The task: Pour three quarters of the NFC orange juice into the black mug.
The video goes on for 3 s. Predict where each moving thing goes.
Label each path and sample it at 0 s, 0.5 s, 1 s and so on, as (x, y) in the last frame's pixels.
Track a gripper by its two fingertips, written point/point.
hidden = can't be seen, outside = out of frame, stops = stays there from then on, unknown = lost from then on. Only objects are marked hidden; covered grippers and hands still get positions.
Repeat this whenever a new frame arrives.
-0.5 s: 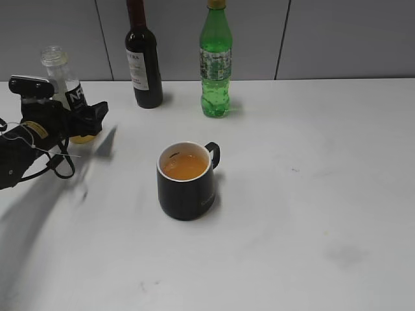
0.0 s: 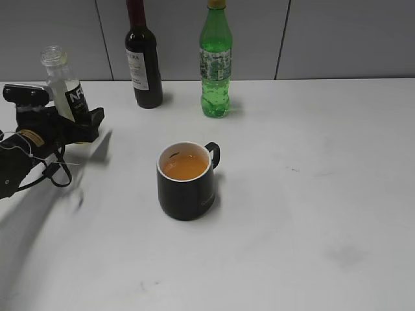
robot's left gripper: (70, 105)/(102, 113) (51, 108)/(85, 115) (3, 85)/(44, 94) outside outside stops

